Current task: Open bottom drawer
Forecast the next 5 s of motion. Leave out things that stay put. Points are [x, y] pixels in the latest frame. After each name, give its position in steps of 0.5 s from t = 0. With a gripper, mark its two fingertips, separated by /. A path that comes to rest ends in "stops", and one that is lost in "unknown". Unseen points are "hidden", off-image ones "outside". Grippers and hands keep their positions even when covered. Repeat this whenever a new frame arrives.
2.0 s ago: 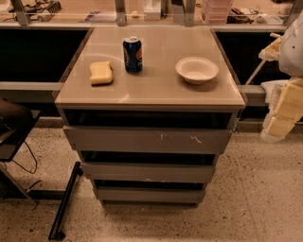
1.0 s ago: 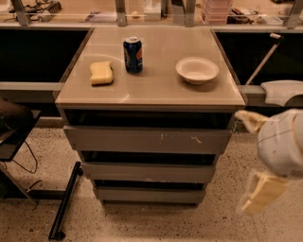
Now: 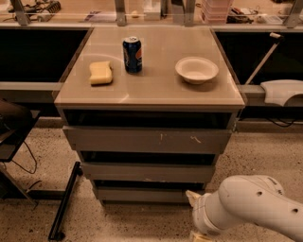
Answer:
white robot gripper with yellow fingers: [187, 192]/[191, 240] [188, 199]/[189, 240] [189, 206]/[187, 240] [192, 206]/[185, 240] [198, 194]/[184, 236] [195, 196]/[180, 236] [193, 195]/[178, 234] [188, 192]/[172, 230] [185, 187]/[169, 221] [185, 184]/[169, 216] [181, 186]/[165, 219]

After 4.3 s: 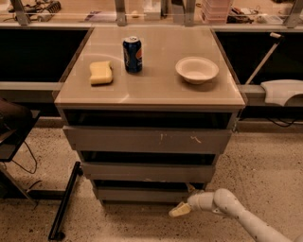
white robot gripper with yellow fingers: [187, 183]/[170, 215] [182, 185]/[166, 218] [182, 185]/[165, 217] [182, 182]/[164, 214] [176, 180]/[160, 207] [173, 180]/[160, 204] [169, 182]/[161, 199] [166, 184]/[161, 197] [165, 186]/[160, 199] [165, 189]/[160, 202] [164, 193]/[160, 206]

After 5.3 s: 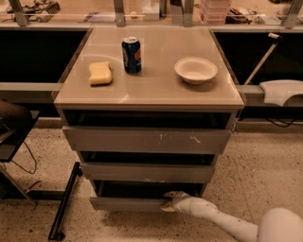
gray drawer: [148, 195] [148, 195] [148, 196] [148, 198] [148, 199] [147, 201] [147, 202] [147, 204] [147, 205] stops
white robot gripper with yellow fingers: [164, 195]/[160, 208] [165, 195]/[161, 208] [165, 197]/[161, 210] [165, 201]/[161, 214] [165, 202]/[161, 216] [165, 205]/[160, 219] [165, 207]/[160, 221] [165, 210]/[160, 224] [165, 211]/[160, 226] [165, 214]/[160, 228] [165, 217]/[160, 231]

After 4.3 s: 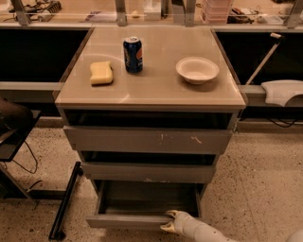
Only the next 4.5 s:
gray drawer: [147, 205] [147, 206] [147, 208] [147, 209] [148, 210] stops
white robot gripper with yellow fingers: [166, 213]/[160, 227] [165, 216]/[160, 230] [164, 219]/[160, 233] [164, 222]/[159, 236] [164, 224]/[160, 239] [164, 227]/[159, 240] [163, 229]/[159, 240] [164, 231]/[159, 240] [165, 226]/[159, 240] [166, 222]/[158, 240]

